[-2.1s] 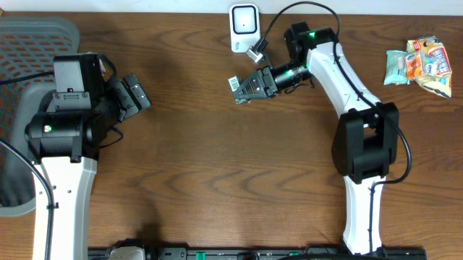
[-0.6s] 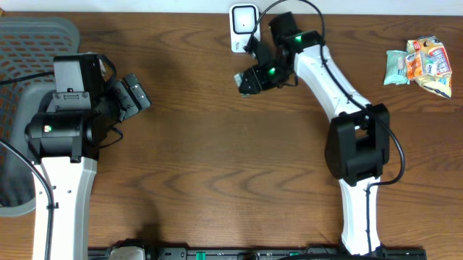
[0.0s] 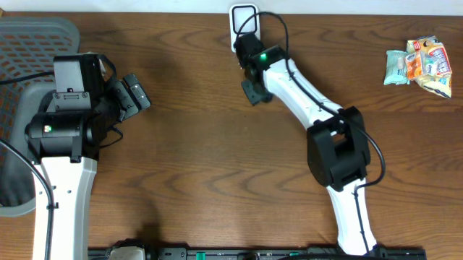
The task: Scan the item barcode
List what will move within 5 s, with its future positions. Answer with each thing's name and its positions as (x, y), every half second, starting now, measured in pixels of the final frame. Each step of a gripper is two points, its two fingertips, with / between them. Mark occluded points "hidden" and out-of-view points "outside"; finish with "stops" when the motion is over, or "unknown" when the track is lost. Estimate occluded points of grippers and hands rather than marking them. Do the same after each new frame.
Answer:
small dark green box with round white logo: hidden (262, 104) (263, 103) (263, 102) (264, 103) (268, 107) (273, 110) (276, 113) (276, 113) (275, 113) (273, 108)
right gripper: (252, 97)/(268, 89) (253, 108)/(271, 99) (245, 105)/(275, 96) (239, 96)/(277, 92) (242, 88)/(281, 89) (252, 92)/(290, 92) (261, 96)/(299, 95) (266, 102)/(303, 100) (262, 110)/(298, 107) (263, 113)/(287, 112) (263, 109)/(285, 108)

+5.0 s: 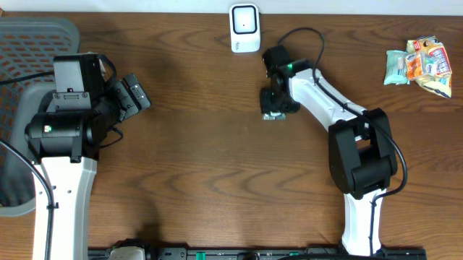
small dark green box with round white logo: (273, 108) (255, 41) (250, 12) (250, 13) (244, 15) (336, 14) (383, 72) (361, 61) stops
right gripper: (263, 109)/(285, 108) (246, 42)/(266, 41) (242, 14)/(261, 13) (241, 15)/(260, 14) (234, 17)/(255, 15) (329, 17)/(346, 14) (386, 52)/(419, 59) (373, 48)/(409, 58) (383, 48)/(418, 64) (346, 90)/(385, 97) (320, 148)/(360, 151)

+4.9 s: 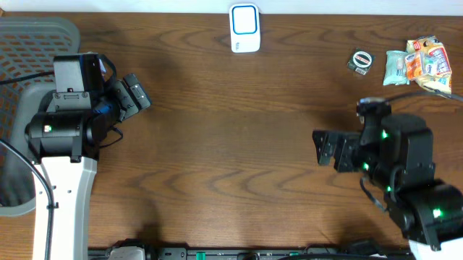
right gripper: (320, 146)/(360, 149) (320, 156)/(360, 159) (320, 162)/(361, 164) (321, 152)/(364, 149) (324, 146)/(369, 136) (323, 147)/(367, 136) (331, 148)/(374, 142) (336, 148)/(379, 144) (335, 148)/(378, 144) stops

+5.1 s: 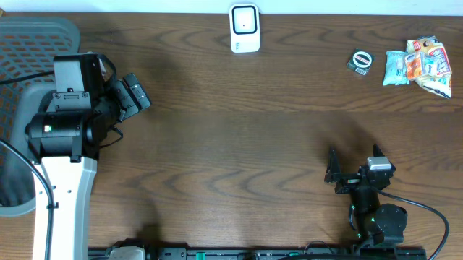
left gripper: (94, 117)/(133, 100) (94, 117)/(133, 100) (94, 121)/(133, 104) (96, 131)/(135, 114) (108, 162)/(147, 147) (113, 168)/(153, 154) (114, 159)/(155, 150) (116, 150)/(157, 145) (117, 143)/(159, 142) stops

